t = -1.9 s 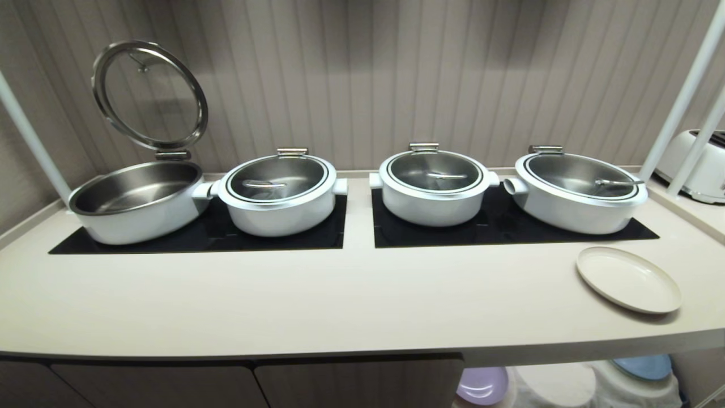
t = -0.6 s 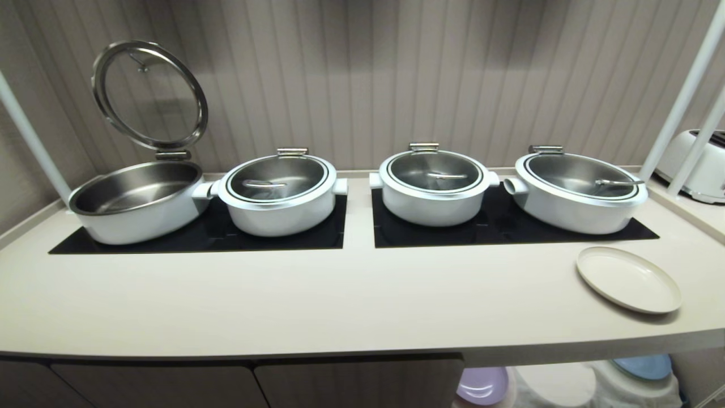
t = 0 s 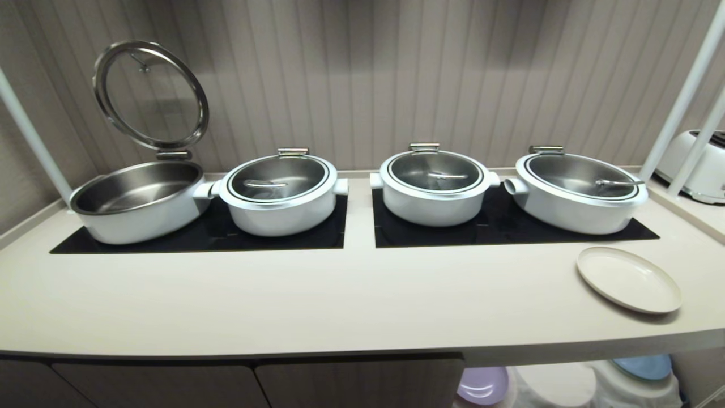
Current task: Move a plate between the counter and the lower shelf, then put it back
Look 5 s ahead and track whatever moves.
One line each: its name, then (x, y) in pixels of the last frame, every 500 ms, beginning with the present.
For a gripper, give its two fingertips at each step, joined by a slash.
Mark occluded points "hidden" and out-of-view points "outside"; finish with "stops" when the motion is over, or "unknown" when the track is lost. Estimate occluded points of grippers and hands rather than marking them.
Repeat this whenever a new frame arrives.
beige plate: (629, 280) (600, 282) (556, 283) (511, 283) (469, 283) (448, 283) stops
robot's right gripper: outside outside outside outside outside outside outside outside outside outside (662, 327)/(665, 326)

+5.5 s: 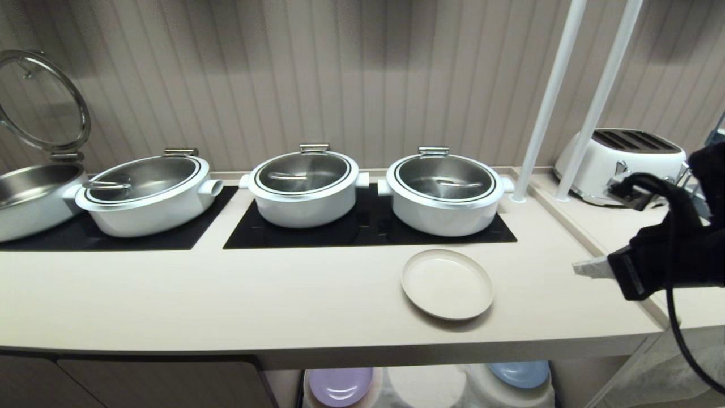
robot's right gripper: (577, 273)/(579, 272) (558, 314)/(559, 313) (527, 286)/(529, 286) (502, 272)/(504, 272) (492, 279)/(512, 278) (484, 283)/(517, 280) (481, 284)/(518, 279) (468, 287)/(506, 281) (463, 289)/(501, 283) (472, 288)/(491, 286) (482, 286)/(485, 285)

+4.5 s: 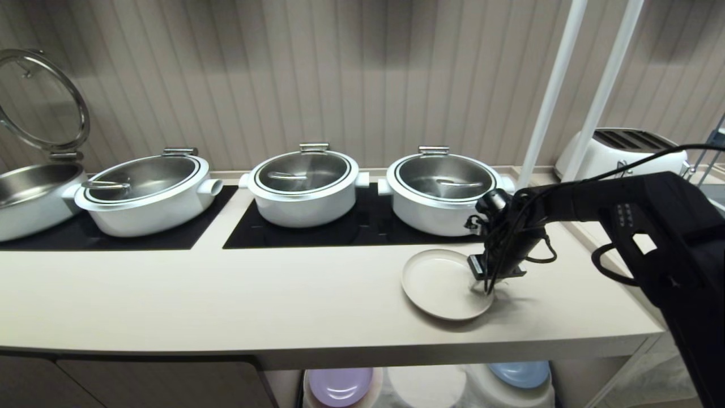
beige plate: (447, 284) (447, 287) (447, 290) (452, 288) (461, 284) (487, 290) (529, 332) (573, 381) (583, 403) (583, 407) (579, 407)
robot's right gripper: (473, 287)/(490, 286) (482, 286)/(485, 285) (487, 285)/(490, 285) (494, 282)/(497, 282) (505, 278)/(507, 278) (535, 280)/(538, 280) (579, 306)/(582, 306) (632, 362)/(635, 361) outside outside outside

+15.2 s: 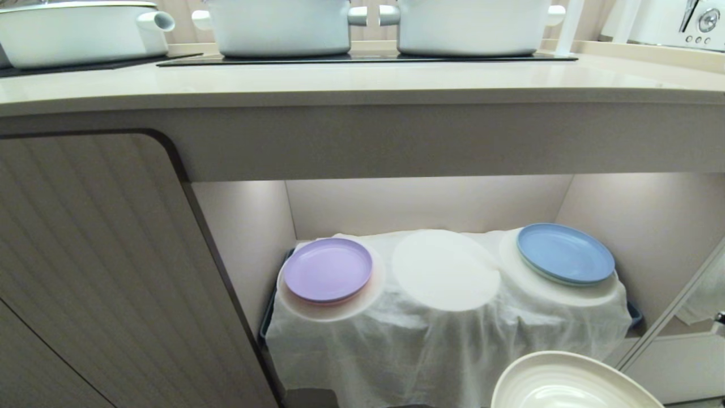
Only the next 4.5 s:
beige plate: (582, 407) (568, 387) (554, 366) (533, 353) (511, 341) (493, 330) (482, 306) (474, 289) (471, 288) (467, 280)
robot's right gripper: outside outside (623, 376)/(627, 377) (598, 356)/(601, 357) (572, 348)/(575, 349) (550, 344)/(553, 346) (531, 323)/(534, 325) (523, 311)/(526, 314) (519, 314)/(522, 316) (512, 303)/(515, 306)

